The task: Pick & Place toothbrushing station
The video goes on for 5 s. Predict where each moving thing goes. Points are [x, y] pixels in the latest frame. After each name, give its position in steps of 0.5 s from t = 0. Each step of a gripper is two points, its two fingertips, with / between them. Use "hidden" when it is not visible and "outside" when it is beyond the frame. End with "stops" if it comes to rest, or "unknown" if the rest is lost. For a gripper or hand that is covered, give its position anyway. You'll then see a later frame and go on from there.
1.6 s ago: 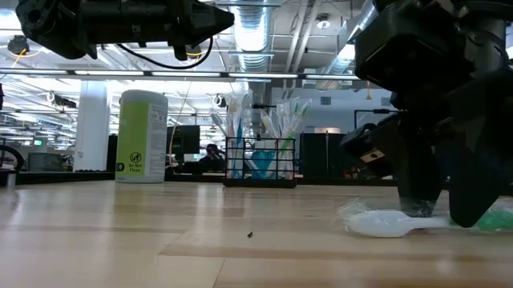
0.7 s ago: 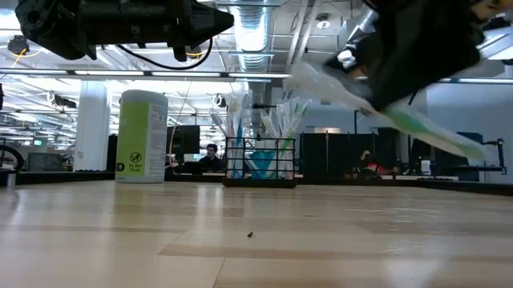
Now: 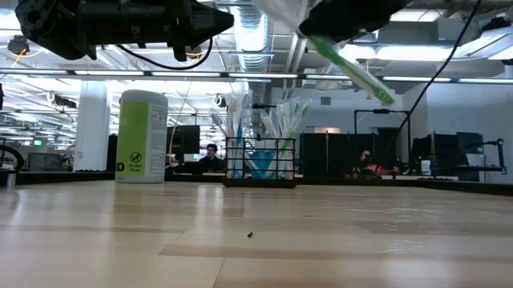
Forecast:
wrapped green and white toothbrush: [322, 45] [313, 31] [303, 18] [273, 9] [268, 10] [268, 12] [268, 16] [270, 18] [260, 25] [244, 35] [227, 46]
robot's left gripper: [233, 22]/[234, 20] [233, 22]/[234, 20] [233, 19]/[234, 16] [236, 3]/outside [237, 17]/[239, 6] [251, 12]/[254, 1] [267, 13]/[270, 3] [269, 12]/[269, 11] [265, 15]/[266, 15] [235, 30]/[235, 30] [227, 44]/[227, 44]
robot's right gripper: [303, 36]/[303, 36] [323, 25]/[323, 25] outside outside outside outside outside outside [260, 1]/[260, 4] [259, 7]/[259, 10] outside/[256, 3]

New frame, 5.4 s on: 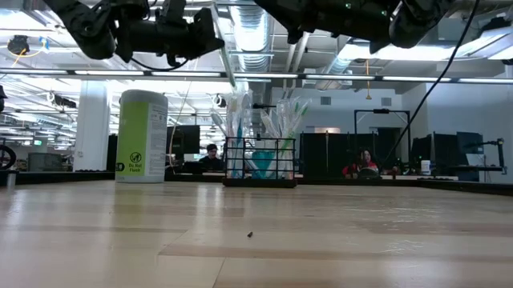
wrapped green and white toothbrush: [223, 46] [217, 55] [220, 79] [224, 92] [228, 104] [229, 112] [228, 113] [228, 113] [230, 124] [232, 137] [232, 138]
robot's left gripper: [223, 45]/[223, 45] [216, 50]/[217, 50] [220, 73]/[221, 73] [227, 92]/[227, 92] [230, 103]/[230, 103] [228, 108]/[228, 108] [228, 108]/[228, 108] [228, 108]/[229, 108] [226, 109]/[231, 107] [227, 101]/[231, 99] [228, 97]/[229, 97]
robot's right gripper: outside [254, 6]/[253, 10] stops

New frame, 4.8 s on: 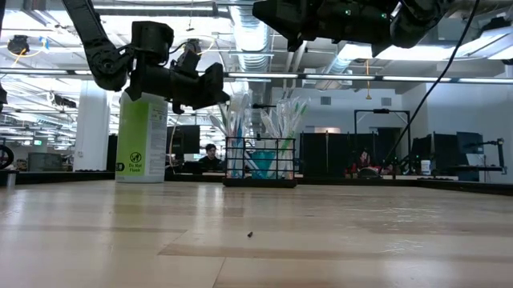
robot's left gripper: [225, 100]/[229, 98] [232, 100]/[233, 100] [237, 112]/[238, 111] [238, 108]/[240, 107] [235, 110]/[243, 107] [233, 95]/[242, 91] [228, 91]/[236, 87] [195, 69]/[199, 63] [167, 80]/[168, 73] [163, 89]/[163, 83] [161, 96]/[161, 90]
robot's right gripper: [254, 9]/[253, 12] [254, 9]/[253, 12] [254, 9]/[253, 12] [254, 12]/[253, 15] [254, 12]/[253, 15] [254, 12]/[253, 15] [258, 29]/[258, 32] [274, 23]/[274, 25] [296, 23]/[296, 25] [344, 44]/[344, 46] [379, 54]/[379, 56]

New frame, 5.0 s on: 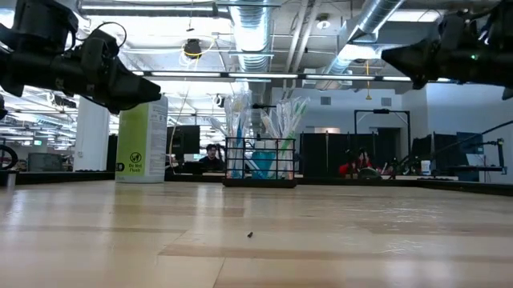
robot's right gripper: [379, 54]/[379, 56] [379, 81]/[379, 84] stops

